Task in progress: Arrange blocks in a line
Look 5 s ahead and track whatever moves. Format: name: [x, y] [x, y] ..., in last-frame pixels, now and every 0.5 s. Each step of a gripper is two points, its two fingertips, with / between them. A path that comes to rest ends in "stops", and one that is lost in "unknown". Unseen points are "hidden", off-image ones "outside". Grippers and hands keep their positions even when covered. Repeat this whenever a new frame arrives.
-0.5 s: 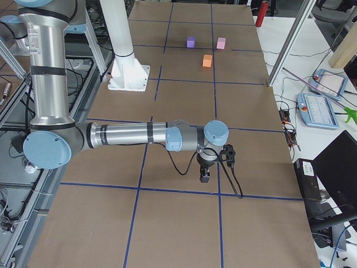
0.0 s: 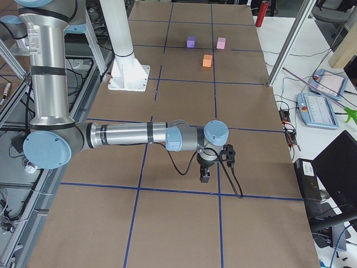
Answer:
orange block: [208, 61] [208, 61] [208, 61] [208, 61] [208, 61] [208, 61] [208, 55] [208, 48] [205, 43] stops
right gripper: outside outside [209, 46]/[210, 42] [208, 52]/[209, 48] [207, 61]/[208, 56] [206, 64]/[207, 59] [206, 58]/[207, 53] [206, 51]/[207, 46] [205, 46]/[205, 42] [206, 44]/[206, 39] [211, 35]/[211, 30]

